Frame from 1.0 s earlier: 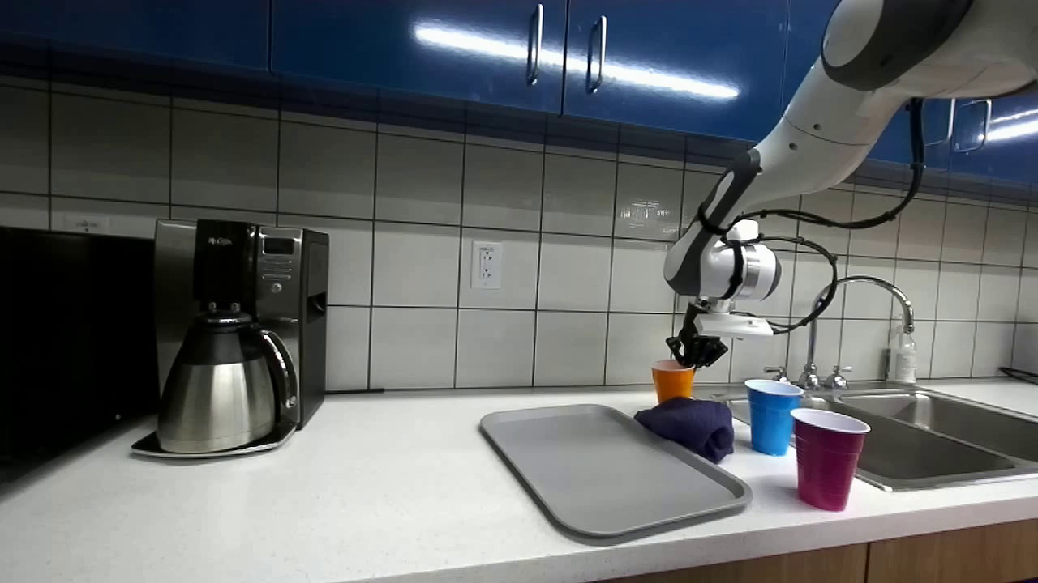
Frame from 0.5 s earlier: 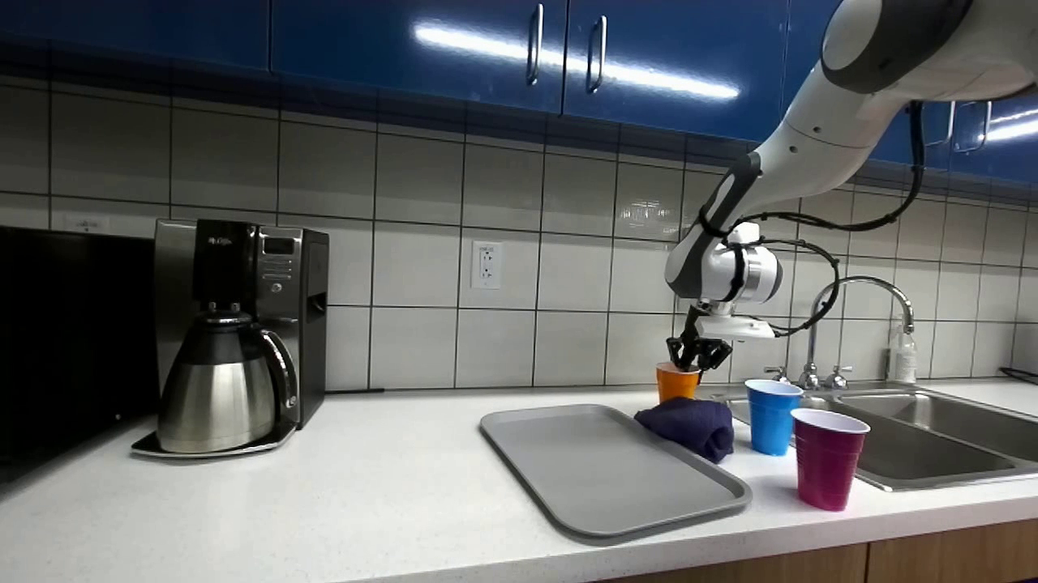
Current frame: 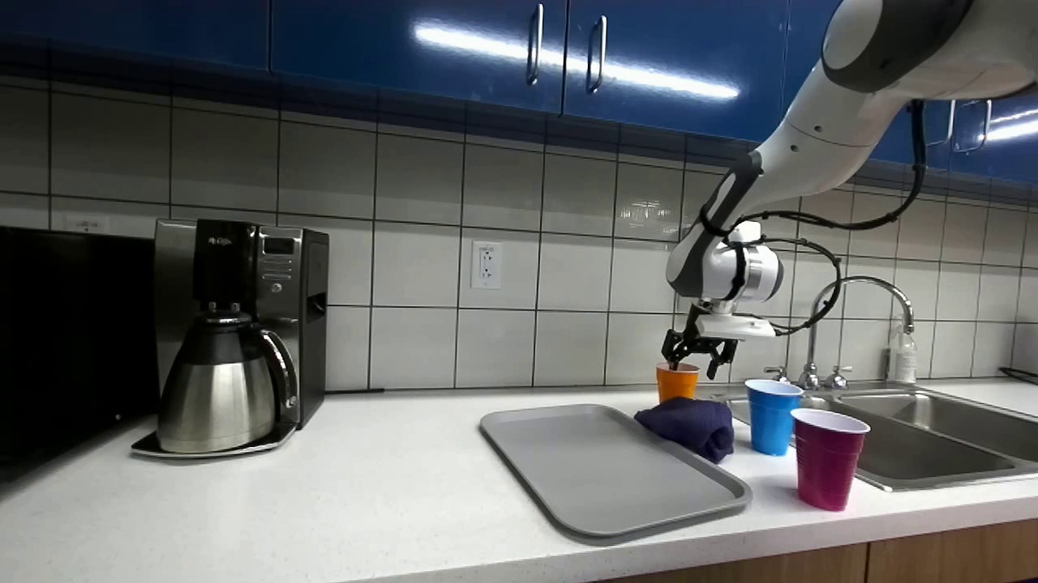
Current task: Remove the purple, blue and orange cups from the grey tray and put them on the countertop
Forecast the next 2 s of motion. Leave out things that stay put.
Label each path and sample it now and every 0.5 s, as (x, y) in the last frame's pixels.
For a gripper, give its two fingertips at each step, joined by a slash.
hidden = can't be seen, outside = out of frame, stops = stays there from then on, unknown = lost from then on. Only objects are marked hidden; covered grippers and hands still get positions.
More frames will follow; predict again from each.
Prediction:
gripper: (709, 377)/(674, 376) (713, 362)/(676, 362) (713, 346)/(676, 345) (706, 327)/(667, 326) (693, 307)/(652, 306)

